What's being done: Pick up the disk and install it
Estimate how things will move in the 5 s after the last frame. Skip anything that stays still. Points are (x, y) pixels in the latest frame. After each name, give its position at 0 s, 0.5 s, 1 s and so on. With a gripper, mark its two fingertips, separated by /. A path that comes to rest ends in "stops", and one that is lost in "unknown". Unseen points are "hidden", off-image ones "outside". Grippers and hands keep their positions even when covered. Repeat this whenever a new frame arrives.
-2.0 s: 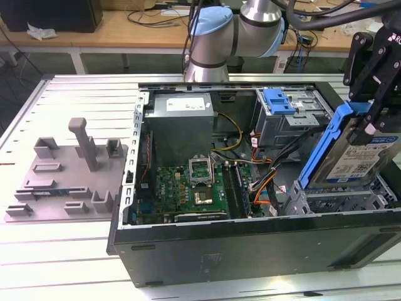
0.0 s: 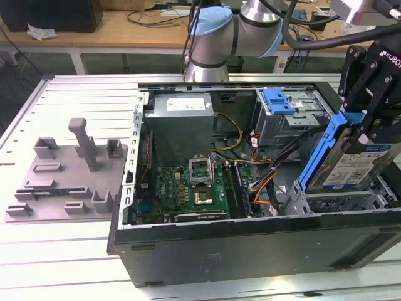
hard disk in blue caddy: (347, 158) (346, 159) (346, 160) (345, 161) (345, 162) (344, 164) (342, 166) (341, 169) (340, 171) (334, 181) (327, 195)
gripper: (342, 132)/(351, 147) (341, 134)/(350, 149) (340, 135)/(349, 150) (340, 136)/(349, 151) (340, 136)/(349, 151) (340, 136)/(349, 151) (338, 139)/(347, 154) (335, 144)/(344, 159) (333, 147)/(342, 162) (333, 148)/(341, 163) (331, 147)/(342, 165)

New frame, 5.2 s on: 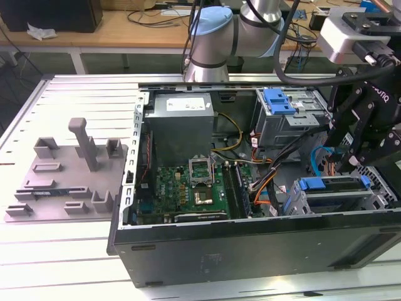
gripper: (331, 145)/(343, 167) (331, 145)/(343, 167) (331, 145)/(343, 167) (331, 145)/(343, 167) (327, 139)/(339, 160) (325, 137)/(338, 155) (328, 136)/(342, 153) (339, 137)/(354, 153) (349, 134)/(365, 149) (358, 129)/(374, 143) (359, 127)/(375, 140)

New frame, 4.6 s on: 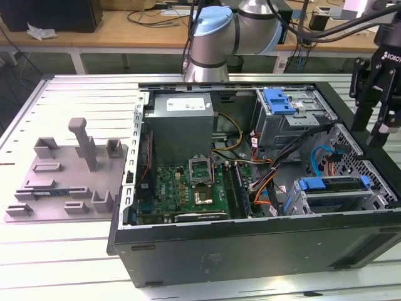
gripper: (358, 129)/(375, 143) (358, 125)/(374, 137) (360, 124)/(376, 136) (360, 125)/(373, 137) (360, 127)/(373, 138) (360, 127)/(372, 138) (359, 126)/(371, 137) (353, 122)/(364, 131) (349, 120)/(359, 128) (347, 123)/(358, 131) (344, 127)/(354, 135)

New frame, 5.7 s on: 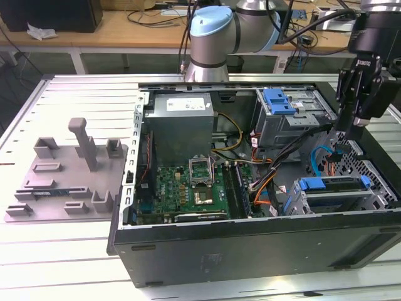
gripper: (343, 130)/(353, 138) (342, 132)/(352, 139) (342, 137)/(349, 141) (342, 138)/(348, 142) (342, 139)/(349, 143) (343, 140)/(350, 145) (343, 142)/(350, 147) (343, 143)/(350, 148) (344, 144)/(351, 149) (343, 144)/(349, 149) (342, 144)/(347, 149)

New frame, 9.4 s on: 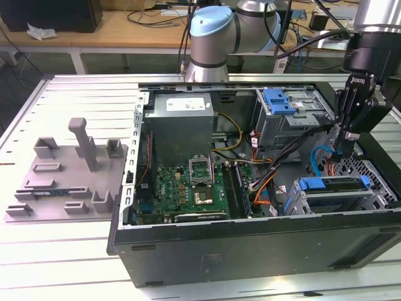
gripper: (343, 149)/(345, 151) (345, 150)/(347, 151) (348, 149)/(349, 150) (348, 150)/(349, 152) (347, 152)/(349, 153) (348, 153)/(350, 155) (349, 155)/(351, 157) (350, 157)/(352, 158) (350, 158)/(352, 160) (350, 159)/(352, 162) (350, 161)/(352, 163)

